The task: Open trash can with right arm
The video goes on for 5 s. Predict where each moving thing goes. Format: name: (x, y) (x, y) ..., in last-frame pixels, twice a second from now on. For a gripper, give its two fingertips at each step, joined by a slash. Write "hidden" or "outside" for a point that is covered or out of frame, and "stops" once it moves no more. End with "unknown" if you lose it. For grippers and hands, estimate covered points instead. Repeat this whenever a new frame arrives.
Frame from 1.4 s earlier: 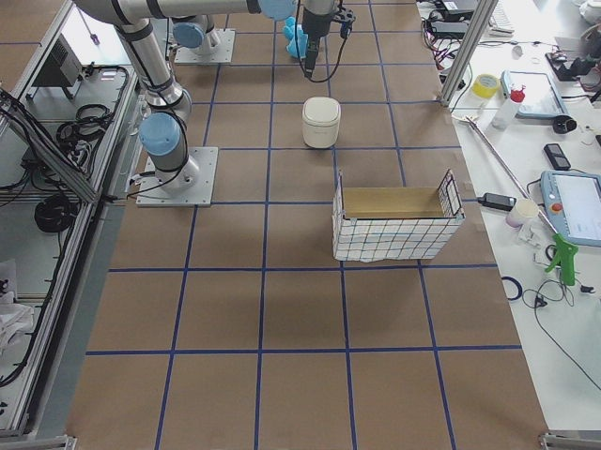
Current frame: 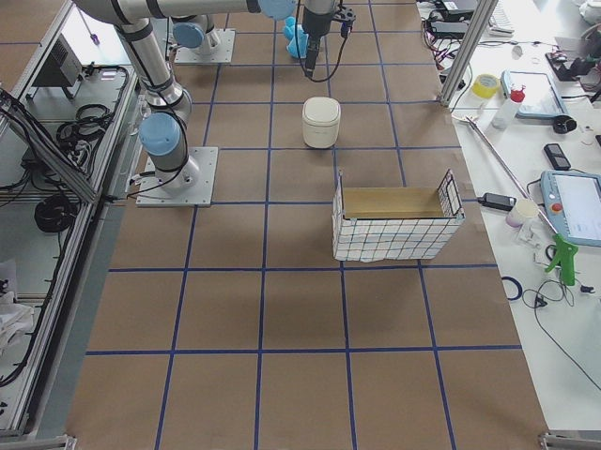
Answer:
black robot gripper: (309, 77)/(309, 75) (309, 77)/(309, 75) (309, 77)/(309, 75) (309, 77)/(309, 75) (310, 77)/(310, 75) (312, 76)/(312, 75) (313, 76)/(313, 74) (320, 87)/(320, 85) (325, 100)/(325, 99) (324, 107)/(324, 106) (322, 114)/(322, 112)

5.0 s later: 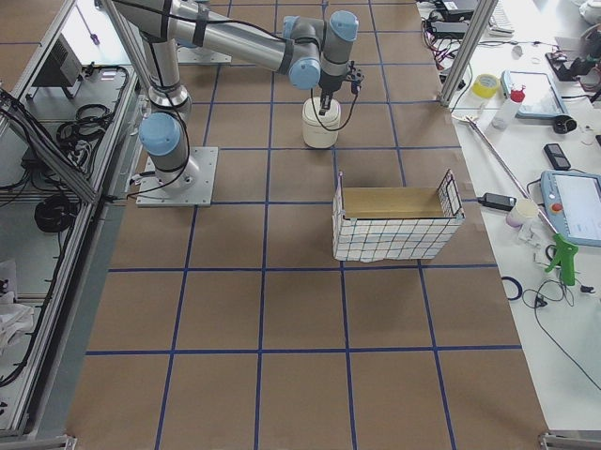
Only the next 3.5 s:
black robot gripper: (322, 114)/(322, 112) (323, 114)/(323, 112) (324, 114)/(324, 112) (326, 112)/(326, 110) (326, 100)/(326, 98) (324, 88)/(324, 86) (317, 81)/(317, 79) (314, 79)/(314, 77)

